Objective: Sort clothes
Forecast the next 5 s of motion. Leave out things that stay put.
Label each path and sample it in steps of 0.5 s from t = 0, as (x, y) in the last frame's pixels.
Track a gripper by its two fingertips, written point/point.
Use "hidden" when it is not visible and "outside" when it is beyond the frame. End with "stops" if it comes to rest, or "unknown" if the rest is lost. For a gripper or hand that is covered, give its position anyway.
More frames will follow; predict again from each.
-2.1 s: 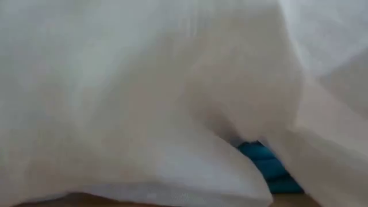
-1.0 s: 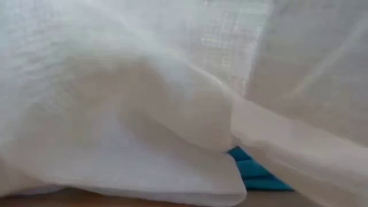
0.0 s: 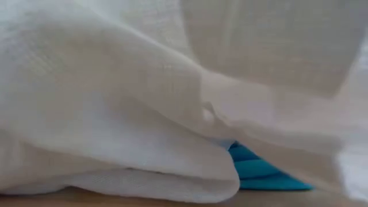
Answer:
white cloth garment: (178, 92) (181, 94) (164, 89) (145, 65) (171, 35) (192, 13) (209, 5) (208, 7) (195, 17) (182, 26) hidden
robot's right gripper: (63, 145)/(64, 145) (74, 112)/(74, 112) (82, 3)/(83, 4) outside outside outside outside outside outside (179, 14)/(179, 15) (188, 52)/(189, 52)

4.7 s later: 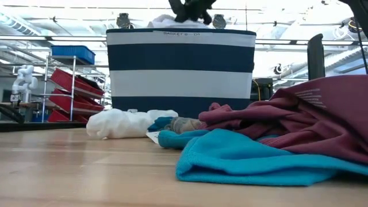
robot's right gripper: (174, 27)/(175, 28) (203, 61)/(203, 61) (169, 65)/(169, 66) (174, 79)/(176, 81) (179, 36)/(184, 43) outside outside/(159, 3) (146, 86)/(151, 93) (131, 124)/(141, 122) (121, 84)/(130, 82) (177, 108)/(184, 103)

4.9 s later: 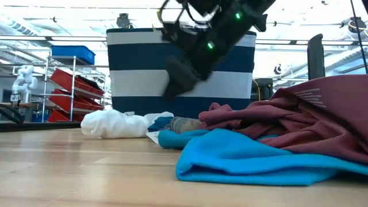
maroon underwear: (302, 118) (302, 118) (302, 118) (302, 119) (303, 119) (300, 114) (274, 98) (248, 82) (227, 68) (216, 88) (198, 122)
robot's right gripper: (164, 99)/(172, 94) (206, 84)/(209, 87) (265, 75)/(261, 90) (260, 83)/(263, 94) (277, 98)/(278, 103) (292, 94)/(292, 95) outside outside outside outside outside/(268, 5)

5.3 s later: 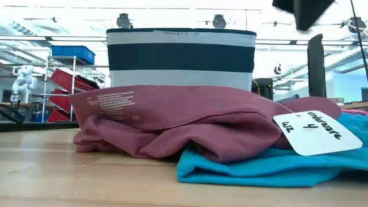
maroon underwear: (198, 122) (198, 122) (198, 122) (198, 123) (193, 119) (185, 113) (180, 100) (179, 87) (181, 90) (180, 92) (179, 94)
blue knit garment: (277, 156) (277, 156) (277, 156) (276, 156) (270, 156) (264, 155) (259, 153) stops
robot's left gripper: outside outside outside outside outside outside outside (121, 28)/(107, 15) (97, 68)/(85, 65) (95, 84)/(82, 82) (90, 96)/(72, 99)
robot's right gripper: outside/(304, 36) (315, 91)/(302, 103) (306, 92)/(311, 109) (301, 112)/(305, 127) (285, 103)/(287, 118) (282, 96)/(281, 97) (257, 13)/(257, 13) (263, 3)/(263, 3) (265, 7)/(265, 7) (253, 15)/(253, 15) (254, 15)/(254, 15)

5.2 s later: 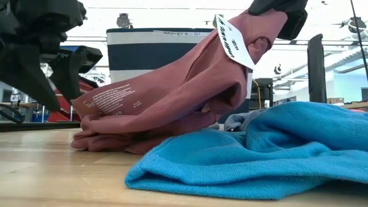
maroon underwear: (178, 94) (178, 94) (178, 94) (176, 94) (169, 82) (160, 69) (154, 75) (150, 83) (147, 91) (145, 100) (142, 101)
robot's left gripper: (83, 105)/(64, 109) (99, 111)/(83, 117) (98, 109)/(81, 113) (93, 109)/(90, 110) (143, 33)/(143, 33) (138, 18)/(138, 18) (142, 27)/(142, 27) (141, 32)/(141, 32) (140, 49)/(140, 49) (149, 41)/(149, 41) (156, 46)/(156, 46)
robot's right gripper: (254, 15)/(254, 15) (253, 14)/(253, 14) (253, 14)/(253, 14) (252, 15)/(252, 15) (212, 27)/(212, 27) (197, 39)/(197, 39) (166, 23)/(166, 23) (164, 27)/(164, 27) (158, 54)/(159, 52) (153, 66)/(153, 64) (145, 58)/(146, 57)

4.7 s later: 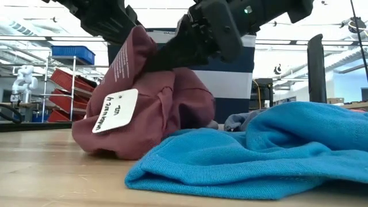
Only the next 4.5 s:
maroon underwear: (144, 103) (141, 100) (143, 103) (145, 107) (145, 108) (145, 106) (153, 68) (180, 24) (200, 19) (194, 46)
robot's left gripper: (149, 46)/(149, 46) (158, 42)/(158, 42) (162, 47)/(158, 41) (147, 37)/(141, 29) (129, 50)/(132, 48) (119, 68)/(121, 68) stops
robot's right gripper: (148, 62)/(150, 60) (143, 56)/(145, 55) (148, 63)/(148, 63) (154, 72)/(154, 72) (155, 73)/(155, 73) (155, 73)/(155, 73) (168, 16)/(168, 16) outside outside (198, 48)/(198, 48)

